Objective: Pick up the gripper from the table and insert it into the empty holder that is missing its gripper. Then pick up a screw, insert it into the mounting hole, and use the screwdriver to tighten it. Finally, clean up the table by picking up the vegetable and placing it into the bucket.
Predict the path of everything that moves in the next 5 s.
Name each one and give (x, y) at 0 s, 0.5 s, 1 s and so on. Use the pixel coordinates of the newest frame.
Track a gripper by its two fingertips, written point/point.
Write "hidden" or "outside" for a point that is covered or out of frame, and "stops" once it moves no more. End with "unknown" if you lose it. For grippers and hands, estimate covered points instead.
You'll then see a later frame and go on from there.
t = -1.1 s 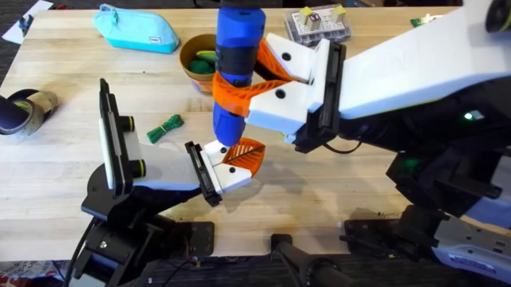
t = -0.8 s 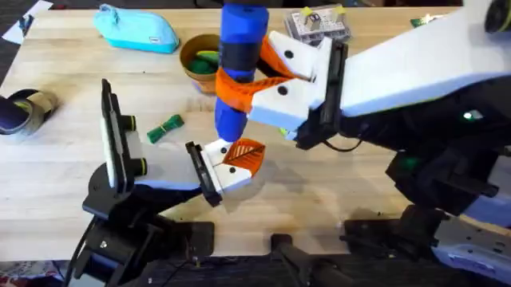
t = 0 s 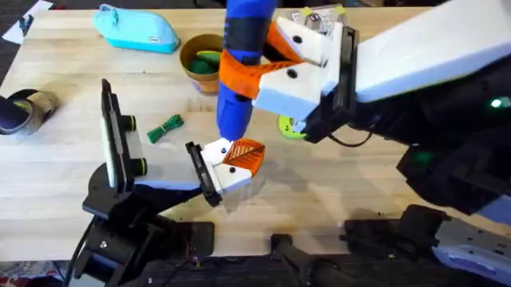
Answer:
blue electric screwdriver: (244, 54) (231, 44) (220, 57) (218, 60) (215, 63) (212, 66) (212, 66) (212, 67) (212, 66) (210, 52) (233, 28)
right gripper: (220, 64)/(244, 32) (207, 46)/(232, 12) (197, 62)/(220, 33) (195, 67)/(217, 38) (193, 72)/(215, 43) (191, 76)/(213, 46) (191, 76)/(212, 46) (191, 76)/(213, 47) (192, 75)/(213, 44) (188, 62)/(211, 27) (213, 26)/(234, 5)

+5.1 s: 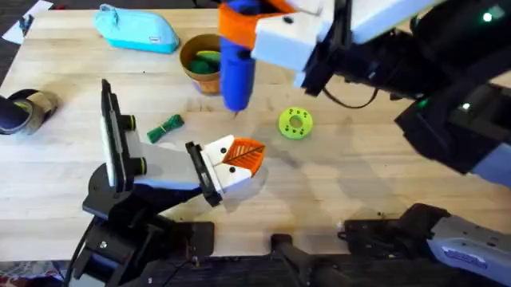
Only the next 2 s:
blue electric screwdriver: (239, 22) (315, 46) (331, 76) (326, 95) (323, 106)
right gripper: (220, 18)/(240, 0) (305, 25)/(318, 16) (317, 67)/(326, 58) (307, 99)/(312, 87) (302, 118)/(304, 104)

